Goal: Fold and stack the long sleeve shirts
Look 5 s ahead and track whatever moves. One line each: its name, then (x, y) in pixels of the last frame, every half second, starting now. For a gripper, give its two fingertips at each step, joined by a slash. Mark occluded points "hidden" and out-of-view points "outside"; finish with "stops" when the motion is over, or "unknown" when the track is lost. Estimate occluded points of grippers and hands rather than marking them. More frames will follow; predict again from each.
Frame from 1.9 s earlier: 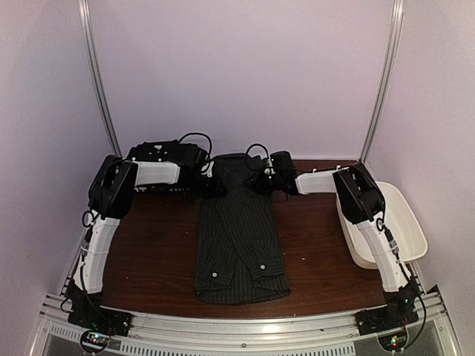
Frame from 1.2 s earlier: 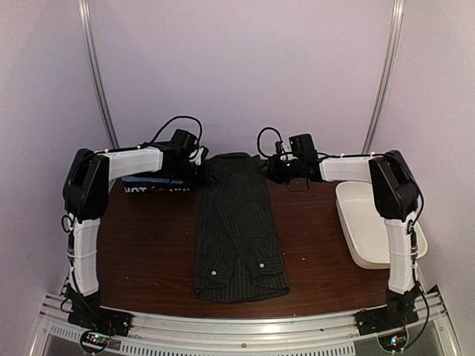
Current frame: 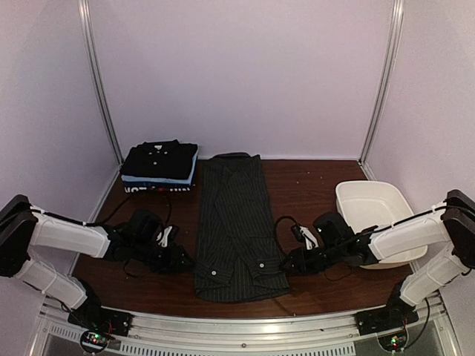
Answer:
dark pinstriped long sleeve shirt: (238, 234) (238, 234) (237, 237) (235, 242) (231, 227) (231, 206) stops
left gripper: (191, 269)/(194, 263) (199, 273)/(204, 267) (199, 279)/(203, 274) (192, 287)/(195, 284) (199, 254)/(201, 251) (199, 216)/(202, 213) (202, 213)/(205, 210) (186, 194)/(190, 186) (201, 213)/(204, 209) (202, 213)/(205, 209) (207, 214)/(210, 211)
right gripper: (283, 272)/(279, 266) (281, 276)/(277, 271) (279, 278)/(276, 274) (276, 282)/(274, 279) (264, 249)/(262, 246) (260, 207)/(258, 204) (260, 210)/(258, 207) (263, 195)/(259, 189) (242, 236)/(238, 231) (245, 201)/(242, 197) (249, 188)/(246, 183)

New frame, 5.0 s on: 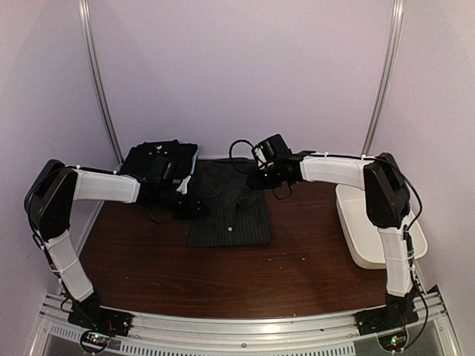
left gripper: (207, 214)/(210, 211) (207, 214)/(210, 211) (206, 214)/(209, 211) (207, 213)/(210, 210) (210, 204)/(213, 201) (206, 202)/(209, 199) (205, 200)/(208, 197) (189, 191)/(194, 185) (186, 222)/(189, 218) (188, 226)/(192, 222) (189, 228)/(193, 222)
right gripper: (249, 186)/(246, 182) (248, 223)/(245, 219) (243, 205)/(241, 201) (238, 192)/(235, 189) (243, 175)/(240, 171) (241, 196)/(238, 192) (253, 202)/(250, 199) (230, 193)/(227, 188) (219, 201)/(216, 197) (224, 195)/(221, 191) (248, 204)/(245, 200)

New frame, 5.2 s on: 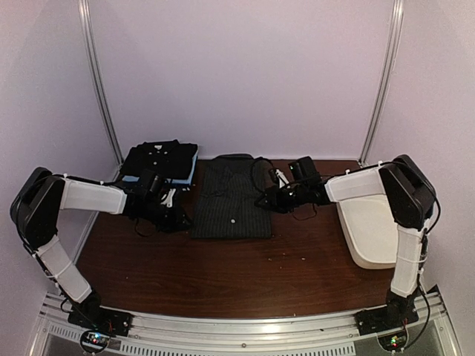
dark pinstriped long sleeve shirt: (232, 198) (232, 198) (232, 198) (232, 198) (232, 198) (232, 199) (233, 211) (234, 224) (233, 215) (235, 204) (233, 238)
left gripper: (189, 228)/(193, 222) (189, 232)/(193, 226) (189, 235)/(194, 230) (191, 236)/(195, 231) (193, 236)/(197, 232) (194, 238)/(197, 234) (193, 252)/(196, 249) (190, 264)/(193, 261) (190, 227)/(193, 224) (204, 200)/(206, 197) (199, 224)/(201, 221)
right gripper: (258, 208)/(255, 203) (263, 224)/(260, 219) (265, 233)/(261, 227) (266, 236)/(262, 231) (268, 240)/(264, 235) (269, 241)/(266, 237) (274, 251)/(272, 248) (279, 264)/(277, 261) (275, 225)/(273, 222) (269, 196)/(266, 193) (272, 224)/(269, 221)

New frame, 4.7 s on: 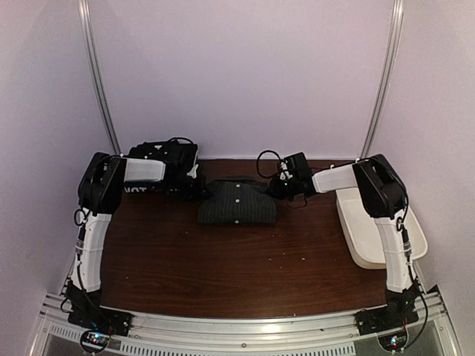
dark pinstriped long sleeve shirt: (237, 202) (232, 257) (231, 244) (231, 236) stops
left gripper: (211, 197)/(213, 194) (192, 238)/(195, 236) (188, 216)/(192, 211) (187, 208)/(192, 202) (193, 238)/(197, 233) (192, 255)/(197, 250) (191, 256)/(195, 251) (201, 226)/(205, 220) (204, 227)/(207, 222) (193, 228)/(197, 224) (184, 231)/(187, 226)
right gripper: (267, 194)/(265, 191) (274, 240)/(272, 237) (272, 217)/(268, 212) (256, 203)/(252, 197) (215, 209)/(212, 204) (204, 216)/(201, 211) (205, 214)/(202, 210) (227, 206)/(222, 201) (249, 247)/(245, 242) (255, 236)/(251, 231) (260, 214)/(256, 209)

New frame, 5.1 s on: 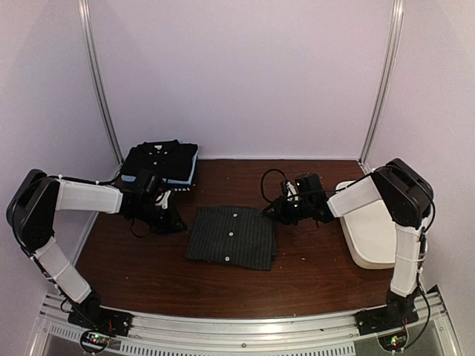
dark pinstriped long sleeve shirt: (232, 237) (232, 237) (232, 237) (232, 237) (224, 238) (196, 235) (186, 222) (180, 217) (173, 213) (182, 217) (198, 228)
left gripper: (184, 231)/(188, 227) (186, 235)/(191, 230) (191, 236)/(197, 231) (196, 240)/(200, 236) (189, 234)/(192, 231) (166, 220)/(169, 216) (160, 206)/(163, 202) (163, 200)/(166, 196) (167, 194)/(170, 191) (188, 210)/(192, 206) (205, 224)/(209, 220)
right gripper: (266, 217)/(262, 212) (268, 212)/(264, 207) (265, 235)/(261, 229) (265, 234)/(262, 230) (254, 250)/(252, 247) (225, 257)/(223, 253) (221, 240)/(218, 237) (207, 239)/(205, 236) (194, 239)/(191, 235) (218, 218)/(214, 213) (247, 210)/(242, 203)

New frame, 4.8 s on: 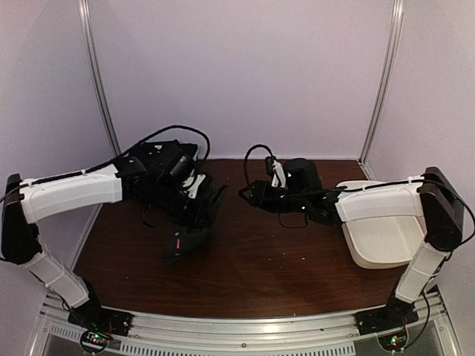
dark pinstriped long sleeve shirt: (192, 222) (209, 240) (220, 251) (220, 251) (221, 250) (242, 243) (251, 239) (249, 239) stops
left gripper: (207, 226)/(211, 222) (201, 220)/(205, 215) (189, 220)/(194, 215) (196, 235)/(201, 230) (200, 236)/(203, 233) (208, 238)/(212, 234) (220, 237)/(224, 232) (217, 237)/(220, 234) (209, 231)/(212, 227) (200, 225)/(205, 220) (211, 228)/(216, 224)
right gripper: (243, 199)/(238, 192) (255, 234)/(251, 227) (260, 258)/(256, 252) (252, 252)/(248, 247) (253, 247)/(250, 243) (271, 236)/(268, 232) (279, 230)/(276, 227) (274, 228)/(271, 224) (276, 222)/(272, 217) (277, 216)/(274, 210) (276, 221)/(272, 216)

